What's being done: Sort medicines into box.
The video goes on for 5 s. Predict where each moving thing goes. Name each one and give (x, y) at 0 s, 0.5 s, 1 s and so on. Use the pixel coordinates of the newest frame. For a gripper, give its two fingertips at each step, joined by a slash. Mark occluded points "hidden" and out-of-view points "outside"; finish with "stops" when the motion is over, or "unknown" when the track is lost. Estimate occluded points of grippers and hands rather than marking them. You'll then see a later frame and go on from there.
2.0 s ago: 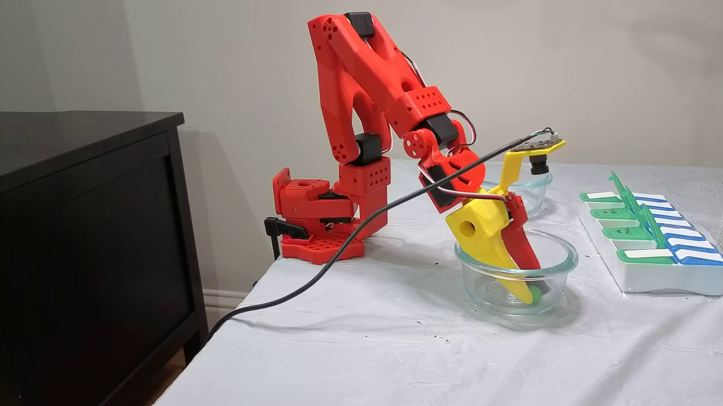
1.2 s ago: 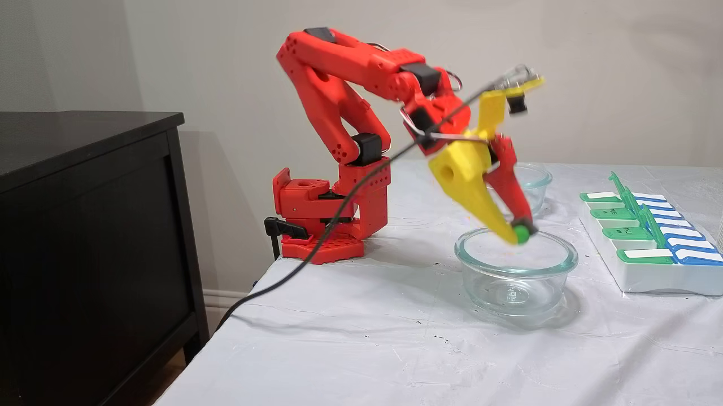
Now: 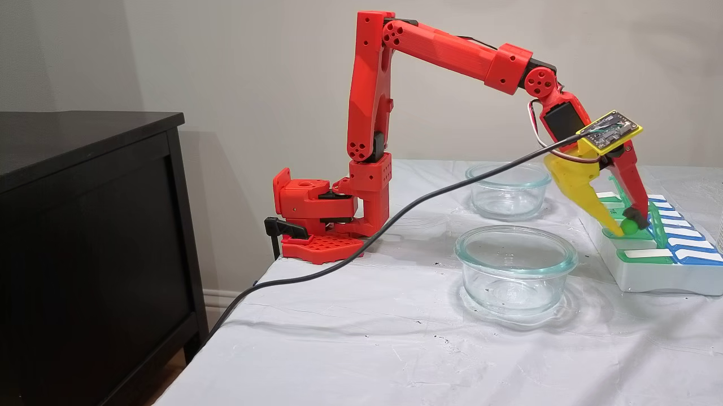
small green ball: (629, 227) (634, 234) (633, 242) (625, 249) stops
green Monday pillbox lid: (618, 185) (618, 185) (618, 185) (618, 185) (618, 185) (618, 185) (617, 185) (614, 190) (608, 197) (606, 199) (610, 192)
yellow and red gripper: (620, 235)/(643, 224) (627, 242)/(648, 231) (631, 247)/(655, 235) (627, 231)/(647, 219) (617, 179)/(625, 173) (621, 147)/(629, 142) (626, 164)/(633, 159) (619, 182)/(626, 177) (607, 198)/(615, 193) (588, 211)/(597, 207) (558, 221)/(566, 215)

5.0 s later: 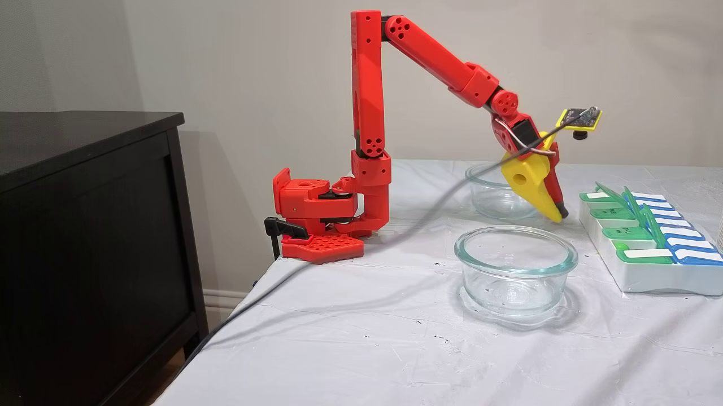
green Wednesday pillbox lid: (631, 204) (631, 204) (631, 204) (631, 204) (631, 204) (631, 204) (631, 204) (630, 205) (626, 211) (620, 218) (625, 208)
yellow and red gripper: (558, 221)/(566, 215) (564, 210)/(572, 205) (608, 171)/(617, 166) (604, 183)/(613, 177) (600, 194)/(609, 189) (598, 203)/(607, 198) (639, 171)/(648, 166) (637, 183)/(646, 177) (630, 199)/(639, 193) (615, 214)/(624, 209) (601, 206)/(612, 200)

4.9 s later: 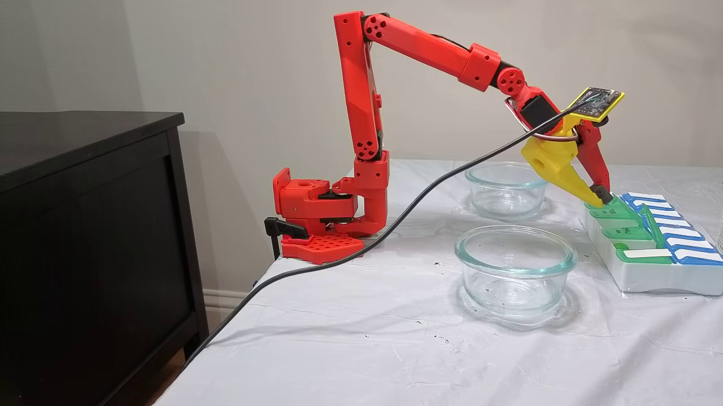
green Wednesday pillbox lid: (625, 209) (627, 208) (627, 208) (626, 209) (624, 212) (625, 211) (622, 217) (619, 222) stops
yellow and red gripper: (600, 206)/(610, 201) (614, 195)/(624, 189) (631, 190)/(640, 184) (632, 208)/(641, 203) (631, 216)/(640, 210) (631, 217)/(640, 210) (628, 219)/(638, 213) (625, 221)/(635, 215) (638, 211)/(648, 205) (665, 197)/(675, 189) (653, 215)/(663, 209)

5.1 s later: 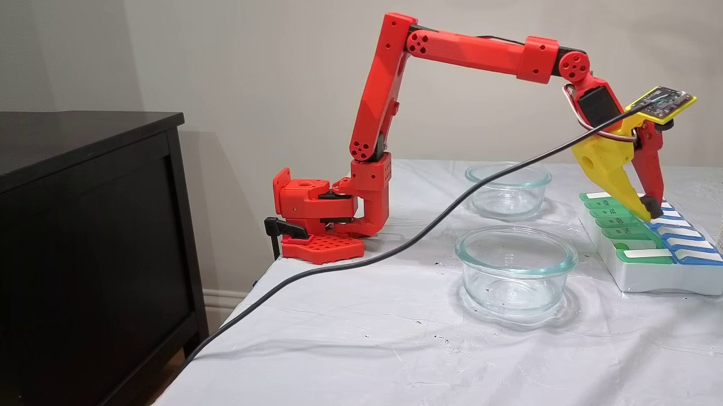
green Friday pillbox lid: (648, 231) (648, 231) (647, 230) (641, 235) (634, 242) stops
yellow and red gripper: (648, 220)/(659, 214) (643, 219)/(654, 214) (639, 219)/(650, 213) (627, 229)/(638, 224) (608, 244)/(619, 239) (610, 191)/(620, 184) (560, 163)/(568, 156) (516, 181)/(525, 175) (479, 209)/(487, 204) (441, 237)/(450, 233) (441, 237)/(450, 233)

